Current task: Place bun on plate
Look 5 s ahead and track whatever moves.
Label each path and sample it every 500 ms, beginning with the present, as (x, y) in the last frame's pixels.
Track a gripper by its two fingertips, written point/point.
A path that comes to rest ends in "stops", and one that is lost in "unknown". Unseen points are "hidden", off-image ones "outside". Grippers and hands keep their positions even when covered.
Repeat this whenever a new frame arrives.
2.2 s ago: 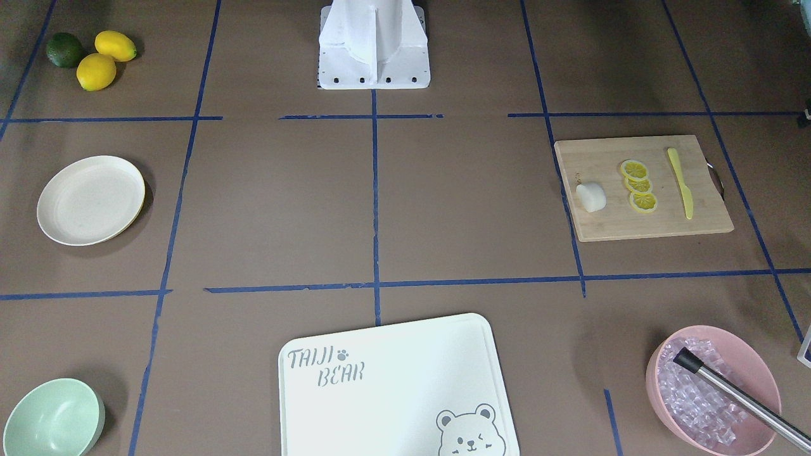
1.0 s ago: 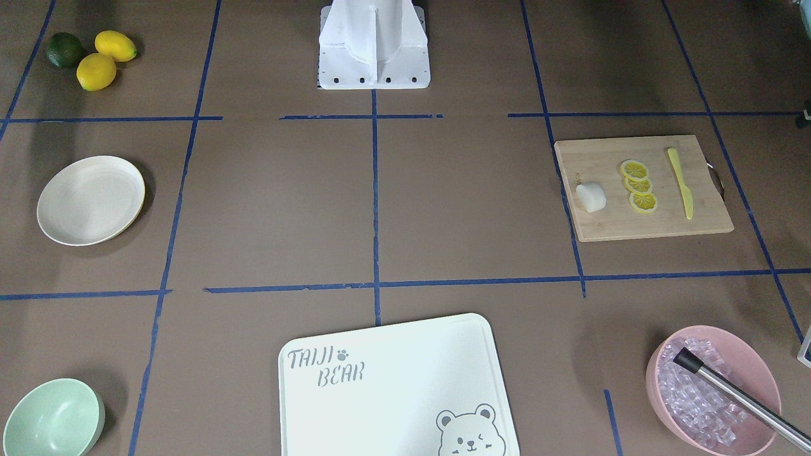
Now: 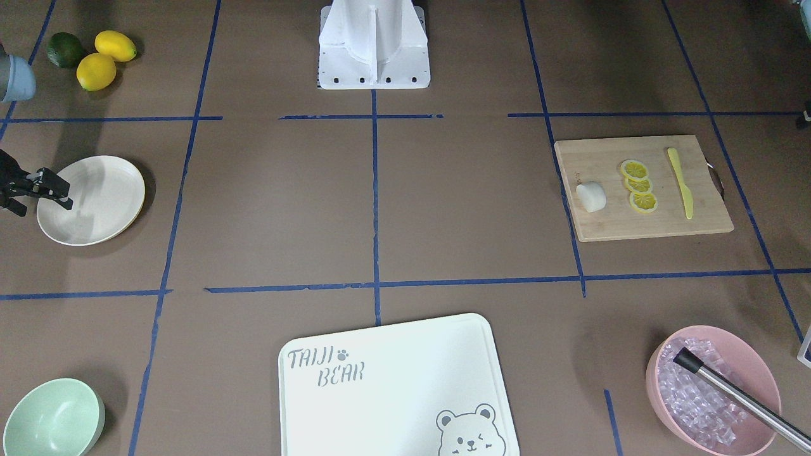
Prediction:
round white plate: (90, 200) (104, 203) (121, 205) (208, 202) (294, 199) (380, 196) stops
robot's left gripper: outside/(798, 125) outside/(797, 125) outside/(797, 125) outside/(797, 124) outside/(797, 124) outside/(797, 124) outside/(797, 124) outside/(797, 125) outside/(794, 126) outside/(797, 140) outside/(800, 152)
robot's right gripper: (70, 207)/(27, 213) (60, 211)/(48, 213) (70, 211)/(67, 212) (172, 216)/(169, 217) (299, 203)/(297, 203) (336, 191)/(334, 191) (336, 192)/(313, 192) (268, 207)/(218, 207) (99, 215)/(35, 227) outside outside

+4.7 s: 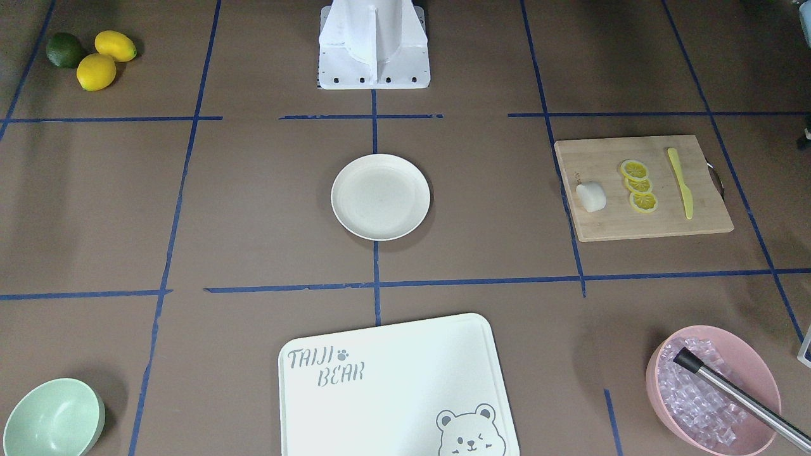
small white bun: (590, 196) (590, 196) (590, 196) (590, 196) (591, 196) (592, 197) (573, 194) (519, 193) (447, 194) (383, 195) (383, 195)
robot's left gripper: outside/(799, 146) outside/(791, 151) (734, 167)/(689, 159) (658, 179)/(616, 181) (609, 190)/(570, 195) (599, 194)/(572, 198) (574, 193)/(570, 193) (502, 182)/(499, 183) (403, 189)/(400, 190) (383, 195)/(372, 199) (398, 187)/(358, 200)

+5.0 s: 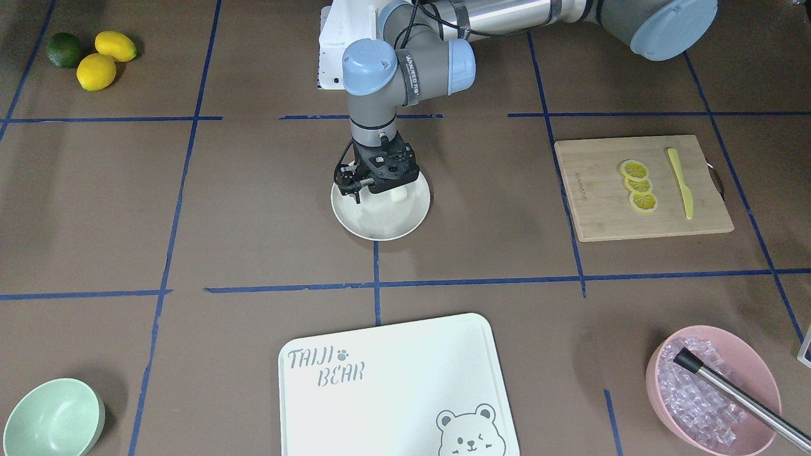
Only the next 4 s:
robot's left gripper: (398, 187)/(358, 200) (395, 185)/(355, 197) (418, 181)/(376, 189) (545, 182)/(500, 179) (738, 180)/(689, 168) outside outside stops

